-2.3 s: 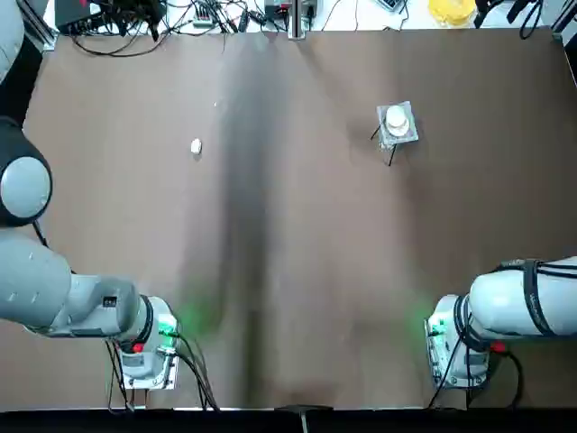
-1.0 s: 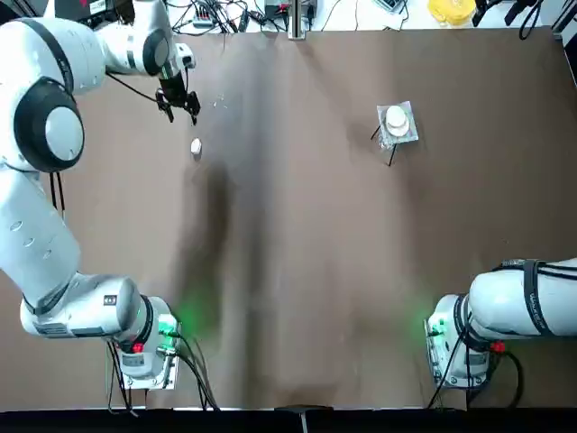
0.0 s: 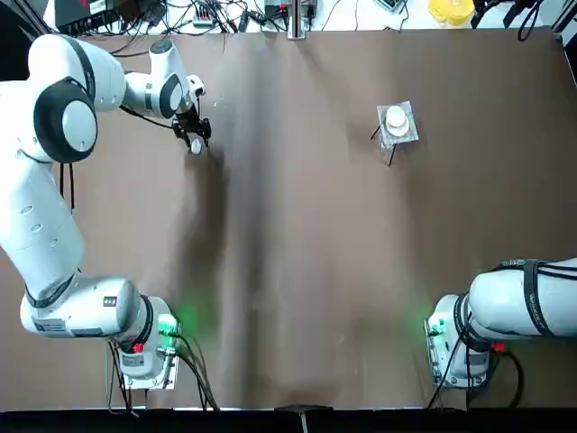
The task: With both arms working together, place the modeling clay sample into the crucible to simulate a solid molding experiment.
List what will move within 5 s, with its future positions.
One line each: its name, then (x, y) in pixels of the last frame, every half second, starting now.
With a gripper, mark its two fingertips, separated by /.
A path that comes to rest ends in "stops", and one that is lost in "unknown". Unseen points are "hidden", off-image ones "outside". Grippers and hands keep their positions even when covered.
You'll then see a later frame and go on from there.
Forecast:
white modeling clay lump: (196, 146) (195, 146) (194, 143) (196, 131) (212, 108) (242, 97) (266, 96) (289, 96) (292, 95) (295, 94) (298, 92)
left gripper: (190, 150)/(207, 147) (191, 148)/(203, 147) (190, 145)/(200, 144) (192, 133)/(202, 132) (208, 109)/(218, 108) (237, 99)/(247, 97) (261, 98)/(271, 95) (283, 97)/(294, 93) (287, 98)/(297, 92) (290, 98)/(300, 92) (294, 98)/(302, 90)
right gripper: (474, 29)/(505, 27) (474, 30)/(505, 28) (473, 32)/(505, 30) (472, 34)/(504, 32) (462, 42)/(494, 40) (433, 70)/(460, 66) (419, 92)/(436, 91) (405, 114)/(414, 115) (403, 116)/(410, 117) (401, 118)/(406, 119) (396, 118)/(399, 118)

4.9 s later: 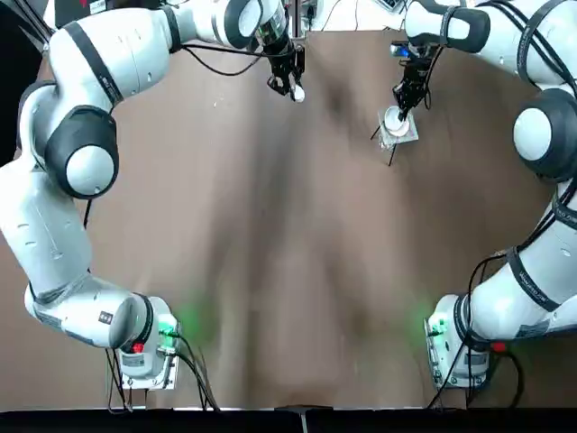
white modeling clay lump: (298, 93) (300, 90) (303, 89) (309, 95) (314, 103) (316, 105) (316, 104) (317, 102) (318, 100) (320, 98) (327, 97)
white ceramic crucible: (394, 117) (377, 111) (345, 117) (328, 123) (319, 115) (316, 110) (316, 108) (317, 106) (319, 104) (321, 102) (329, 100)
left gripper: (293, 98)/(302, 91) (296, 97)/(304, 89) (299, 96)/(306, 87) (305, 102)/(312, 93) (310, 109)/(317, 100) (312, 112)/(320, 101) (311, 111)/(324, 99) (312, 110)/(324, 97) (312, 107)/(322, 94) (307, 103)/(316, 89) (292, 99)/(302, 84)
right gripper: (400, 119)/(404, 120) (383, 114)/(386, 114) (351, 122)/(354, 123) (333, 129)/(337, 130) (324, 121)/(328, 123) (321, 116)/(325, 118) (322, 115)/(325, 116) (323, 112)/(325, 114) (324, 110)/(326, 112) (326, 108)/(329, 110) (333, 106)/(337, 108)

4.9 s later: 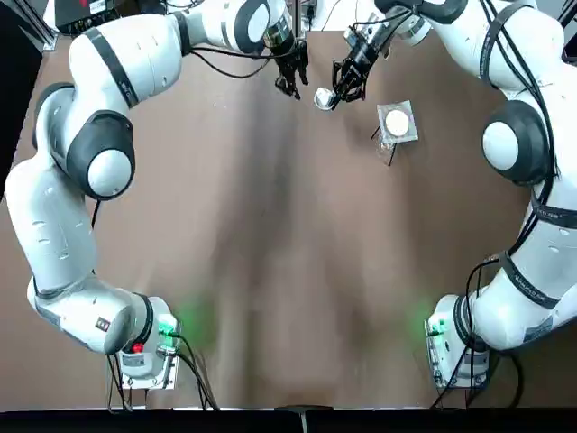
white modeling clay lump: (323, 97) (355, 98) (382, 105) (394, 109) (395, 114) (394, 117) (394, 116) (397, 115) stops
white ceramic crucible: (325, 100) (356, 101) (384, 106) (396, 110) (397, 115) (396, 118) (395, 117) (399, 115) stops
left gripper: (298, 99)/(307, 85) (246, 91)/(267, 76) (182, 64)/(210, 64) (144, 42)/(171, 47) (131, 38)/(157, 39) (123, 35)/(148, 34) outside outside outside outside outside
right gripper: (329, 106)/(333, 108) (362, 105)/(365, 106) (391, 109)/(394, 110) (402, 113)/(406, 114) (404, 117)/(407, 118) (403, 120)/(408, 121) (401, 119)/(412, 121) (404, 117)/(415, 119) (405, 115)/(416, 118) (405, 112)/(416, 115) (411, 78)/(429, 80)

